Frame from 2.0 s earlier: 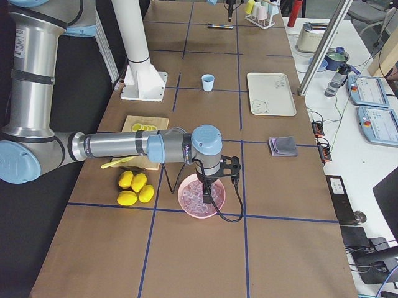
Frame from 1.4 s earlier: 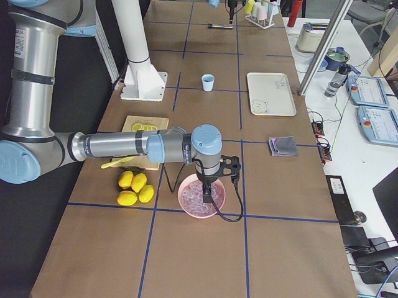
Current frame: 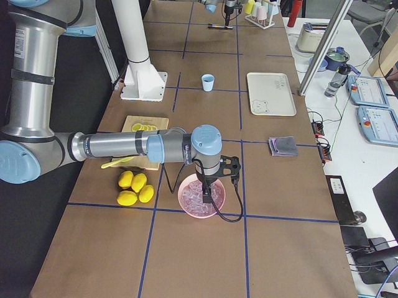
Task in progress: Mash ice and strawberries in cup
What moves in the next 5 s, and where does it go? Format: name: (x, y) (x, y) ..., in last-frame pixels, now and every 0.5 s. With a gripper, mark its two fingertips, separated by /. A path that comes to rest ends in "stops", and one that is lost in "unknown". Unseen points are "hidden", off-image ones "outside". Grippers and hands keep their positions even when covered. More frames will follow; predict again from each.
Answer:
steel muddler with black tip: (220, 27) (220, 27) (220, 27) (220, 28) (221, 31) (221, 33) (217, 41) (212, 50) (209, 57) (210, 60) (212, 62)
robot's left gripper: (225, 24)/(224, 29) (225, 24)/(224, 29) (224, 25)/(223, 30) (224, 27)/(223, 30) (227, 28)/(226, 30) (226, 34)/(225, 35) (215, 47)/(213, 47) (213, 55)/(210, 56) (214, 52)/(210, 54) (216, 52)/(213, 54) (217, 57)/(213, 59)
robot's right gripper: (209, 178)/(208, 199) (209, 177)/(208, 199) (209, 177)/(208, 199) (209, 177)/(207, 199) (208, 176)/(207, 198) (209, 175)/(208, 196) (210, 174)/(210, 196) (212, 173)/(212, 195) stops

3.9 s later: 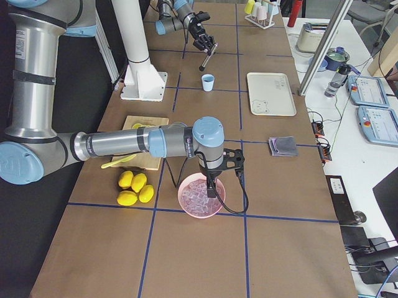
steel muddler with black tip: (208, 57) (210, 60) (212, 62) (212, 66) (211, 70) (209, 71) (211, 68) (216, 61) (222, 54) (224, 45) (226, 36)
robot's left gripper: (214, 53)/(210, 54) (216, 52)/(212, 53) (217, 57)/(213, 59) (217, 61)/(213, 63) (215, 66)/(211, 68) (213, 67)/(210, 69) (214, 62)/(210, 64) (217, 54)/(213, 56) (227, 50)/(224, 53) (237, 44)/(234, 47) (240, 29)/(238, 32)

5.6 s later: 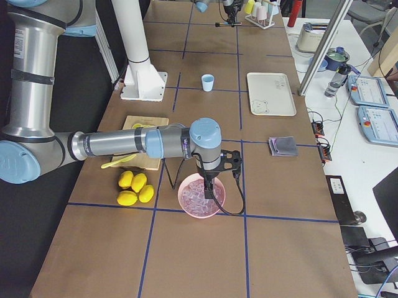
steel muddler with black tip: (228, 24) (225, 24) (222, 24) (219, 25) stops
robot's left gripper: (233, 24)/(232, 27) (228, 24)/(228, 26) (224, 25)/(224, 27) (222, 26)/(222, 28) (221, 25)/(221, 28) (220, 25)/(220, 27) (220, 25)/(220, 28) (221, 24)/(220, 28) (225, 18)/(224, 23) (226, 3)/(224, 7) outside

